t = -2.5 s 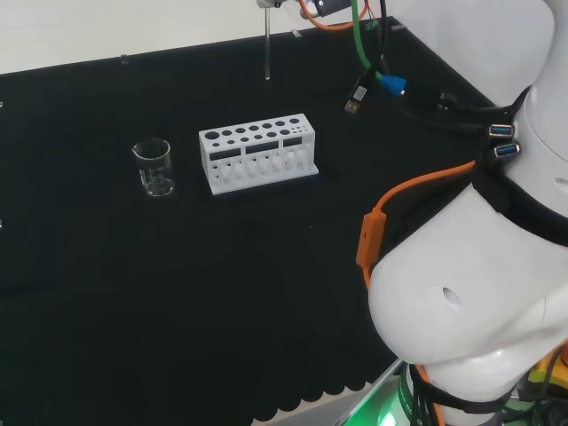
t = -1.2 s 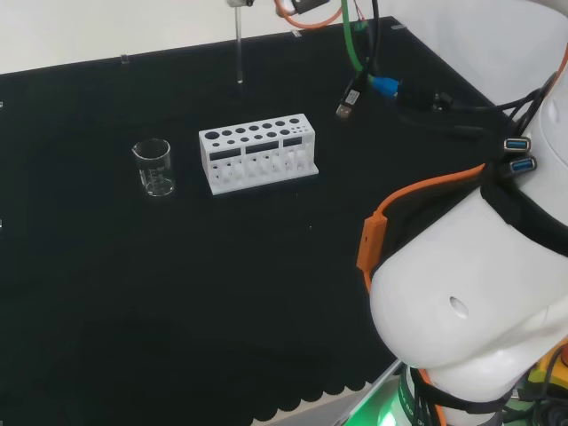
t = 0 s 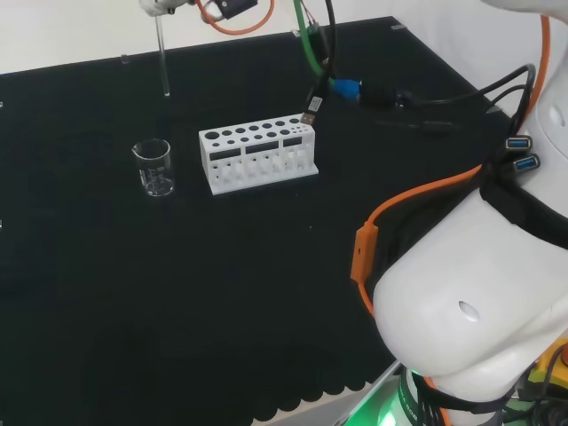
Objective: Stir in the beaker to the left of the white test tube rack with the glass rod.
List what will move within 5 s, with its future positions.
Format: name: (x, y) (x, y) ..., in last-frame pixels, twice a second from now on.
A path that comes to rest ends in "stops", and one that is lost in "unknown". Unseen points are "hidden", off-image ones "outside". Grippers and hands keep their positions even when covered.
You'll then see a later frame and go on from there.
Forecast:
glass rod: (161, 38) (144, 51) (132, 62) (132, 63) (131, 55) (131, 60) (131, 68) (126, 68) (125, 68) (132, 79) (140, 89)
robot's hand: (159, 0) (135, 14) (130, 26) (131, 30) (129, 8) (140, 18) (126, 35) (124, 34) (124, 35) (122, 40) (128, 45)

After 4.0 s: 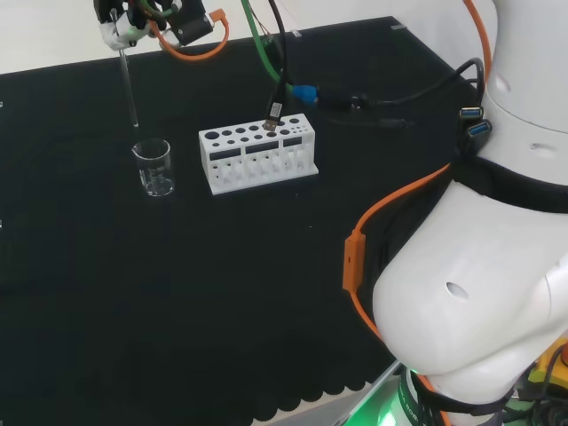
glass rod: (125, 68) (132, 79) (140, 89) (146, 98) (148, 100) (143, 111) (137, 121) (144, 122) (156, 118) (154, 120) (144, 126)
robot's hand: (124, 35) (122, 40) (128, 45) (145, 67) (149, 69) (148, 95) (135, 96) (143, 95) (158, 90) (157, 92) (145, 100)

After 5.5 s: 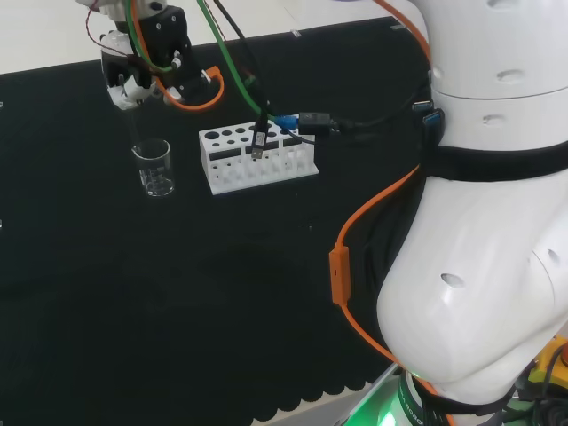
glass rod: (132, 124) (139, 122) (153, 122) (154, 124) (152, 131) (145, 135) (140, 128) (136, 122) (135, 121) stops
robot's hand: (131, 97) (138, 94) (154, 95) (153, 91) (157, 115) (141, 106) (142, 95) (137, 94) (138, 91) (132, 86) (134, 92)

